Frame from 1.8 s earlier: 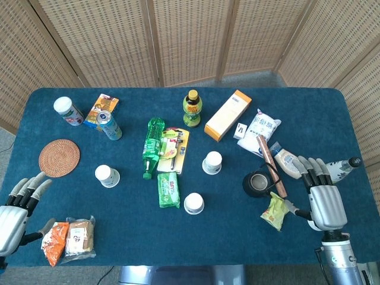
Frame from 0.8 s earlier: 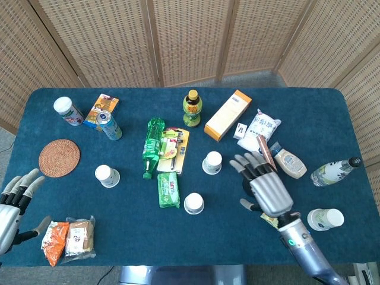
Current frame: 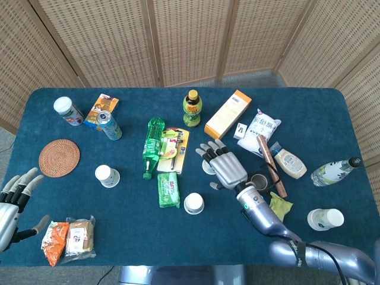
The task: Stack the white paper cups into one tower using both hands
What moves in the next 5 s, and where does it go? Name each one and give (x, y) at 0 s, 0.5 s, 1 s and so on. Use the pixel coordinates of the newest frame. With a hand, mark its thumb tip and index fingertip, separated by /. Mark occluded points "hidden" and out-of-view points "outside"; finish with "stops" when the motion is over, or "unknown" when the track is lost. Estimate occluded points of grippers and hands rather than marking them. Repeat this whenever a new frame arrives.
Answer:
white paper cup: (212, 163) (212, 163) (212, 163) (212, 166) (211, 173) (203, 192) (194, 201) (191, 203) stops
right robot hand: (211, 184)/(197, 150) (215, 176)/(203, 147) (215, 173)/(206, 151) (216, 174)/(207, 155) (216, 182)/(206, 162) (210, 199)/(198, 181) (201, 209)/(187, 190) (198, 210)/(183, 193) (199, 210)/(182, 191) (201, 211)/(179, 183) (232, 200)/(221, 167)

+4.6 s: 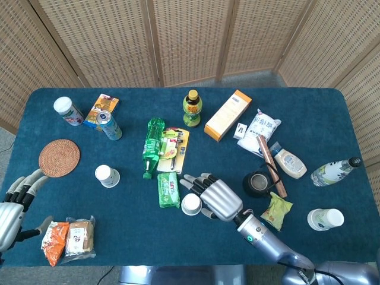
white paper cup: (107, 176) (107, 176) (107, 176) (107, 176) (107, 176) (107, 176) (108, 176) (112, 175) (129, 178) (160, 189) (183, 199)
left robot hand: (51, 217)/(47, 177) (52, 216)/(48, 176) (55, 211)/(53, 172) (65, 200)/(66, 163) (82, 190)/(85, 155) (100, 186)/(106, 154) (105, 185)/(110, 158) (109, 183)/(114, 161) (124, 187)/(133, 164) (153, 197)/(167, 175) (174, 207)/(191, 186)
right robot hand: (202, 210)/(180, 181) (240, 198)/(231, 164) (273, 190)/(275, 152) (288, 190)/(297, 151) stops

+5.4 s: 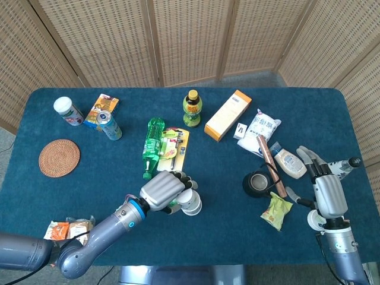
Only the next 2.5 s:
left robot hand: (179, 207)/(197, 186) (182, 208)/(199, 188) (183, 207)/(202, 187) (176, 202)/(199, 175) (120, 195)/(135, 161) (62, 205)/(65, 167)

